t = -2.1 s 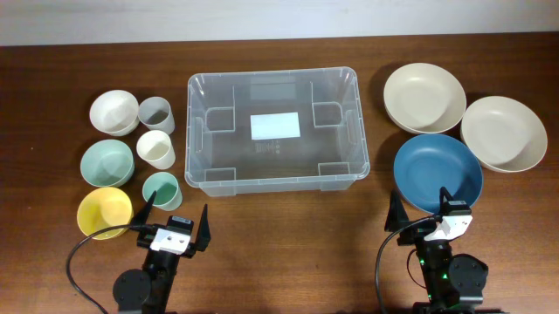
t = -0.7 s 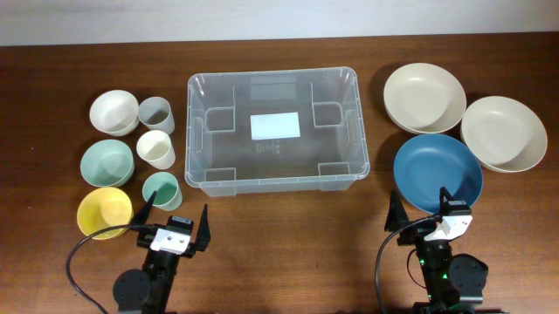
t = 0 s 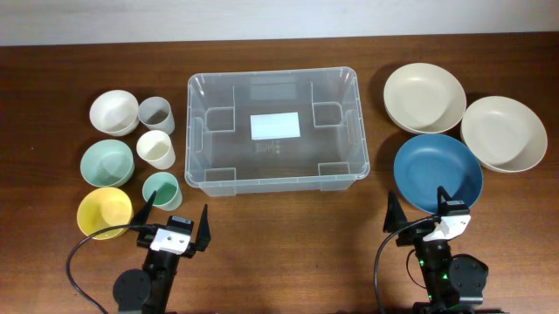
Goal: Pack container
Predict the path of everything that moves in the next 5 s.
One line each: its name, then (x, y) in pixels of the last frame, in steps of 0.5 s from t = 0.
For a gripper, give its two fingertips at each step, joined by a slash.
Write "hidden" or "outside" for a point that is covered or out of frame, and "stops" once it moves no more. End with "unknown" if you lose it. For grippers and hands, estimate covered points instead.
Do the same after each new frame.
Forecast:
blue bowl: (438, 174) (438, 174) (438, 174) (438, 174) (438, 174) (438, 174) (438, 174) (437, 174) (432, 174) (432, 171) (450, 130)
robot's right gripper: (391, 192)/(434, 189) (410, 188)/(457, 187) (411, 175)/(457, 183) (460, 189)/(490, 228) (469, 190)/(494, 225) (457, 186)/(481, 216) (447, 184)/(470, 209) (446, 188)/(461, 204) (448, 200)/(452, 205) (450, 206)/(450, 206) (490, 159)/(491, 159)

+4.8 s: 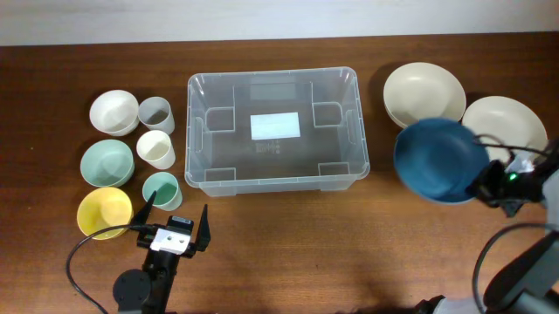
blue bowl: (441, 161) (459, 93) (328, 86) (260, 98) (248, 117) (245, 131) (245, 136) stops
robot's right gripper: (469, 188)/(469, 188) (479, 118)/(479, 118) (334, 96)/(334, 96) (292, 120)/(292, 120) (286, 133)/(286, 133) (279, 145)/(279, 145) (277, 148)/(278, 149) (275, 149)/(281, 152) (273, 149)/(281, 153) (275, 144)/(292, 151) (334, 56)/(366, 73)

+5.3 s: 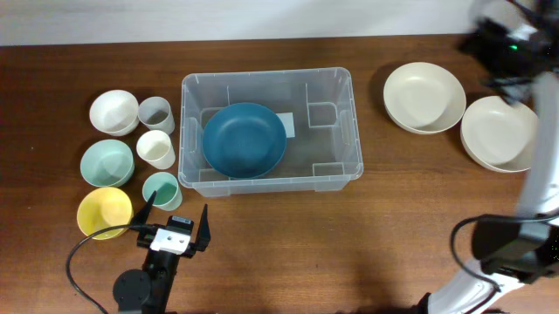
large cream bowl: (504, 133) (504, 133) (504, 133) (504, 133) (504, 133) (504, 133) (504, 133) (506, 137) (522, 146) (502, 104) (434, 59)
robot's right gripper: (469, 56)/(500, 92) (524, 133)/(543, 173) (504, 146)/(524, 182) (500, 147)/(520, 182) (498, 149)/(518, 183) (501, 152)/(516, 177) (499, 155)/(514, 180) (510, 170)/(513, 175) (530, 185)/(530, 185) (557, 142)/(557, 142) (419, 83)/(419, 83)

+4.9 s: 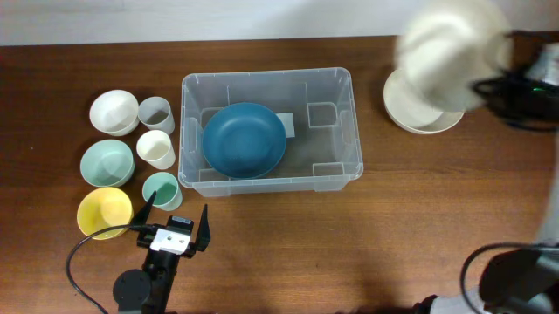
large cream bowl: (454, 53) (355, 84) (255, 116) (247, 125) (245, 129) (242, 133) stops
robot's right gripper: (462, 85)/(462, 86) (316, 102)/(316, 102) (287, 126)/(287, 126) (283, 134)/(284, 134) (282, 138)/(282, 138) (278, 140)/(279, 140) (275, 141)/(276, 141) (268, 139)/(283, 142) (266, 138)/(284, 142) (279, 128)/(285, 130) (286, 125)/(291, 126)

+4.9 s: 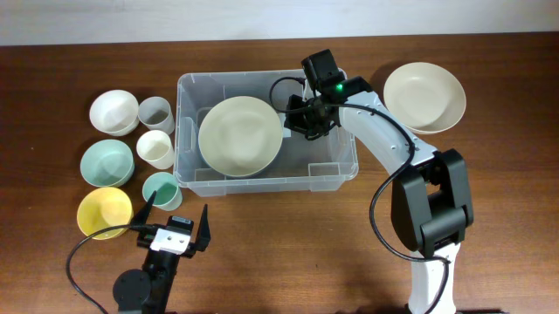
large beige bowl: (425, 98) (425, 98) (425, 98) (425, 98) (425, 98) (425, 98) (425, 98) (425, 98) (424, 97) (422, 96) (411, 97)
robot's right gripper: (286, 125)/(291, 126) (287, 117)/(292, 119) (388, 35)/(412, 54) (450, 74)/(477, 102) (435, 99)/(462, 128) (431, 101)/(456, 130) (422, 98)/(447, 126) (420, 105)/(445, 133) (419, 107)/(444, 134) (424, 115)/(438, 131) (431, 124)/(431, 124)

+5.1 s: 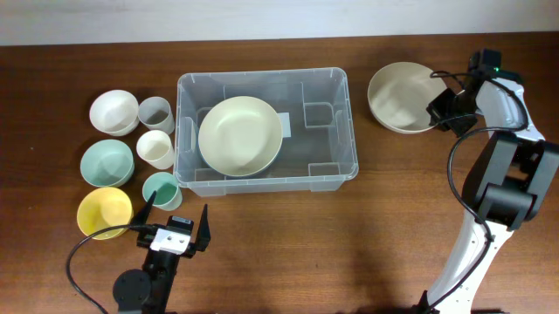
large beige bowl: (408, 98) (428, 94) (422, 35) (299, 83) (240, 120) (240, 126) (241, 130) (239, 134) stops
robot's right gripper: (432, 124)/(432, 124) (453, 117)/(453, 117) (442, 61)/(442, 61) (313, 90)/(313, 90) (280, 120)/(280, 120) (279, 125)/(279, 125) (278, 128)/(279, 129) (275, 129)/(282, 129) (275, 129)/(286, 129) (312, 69)/(357, 69) (447, 34)/(503, 51)

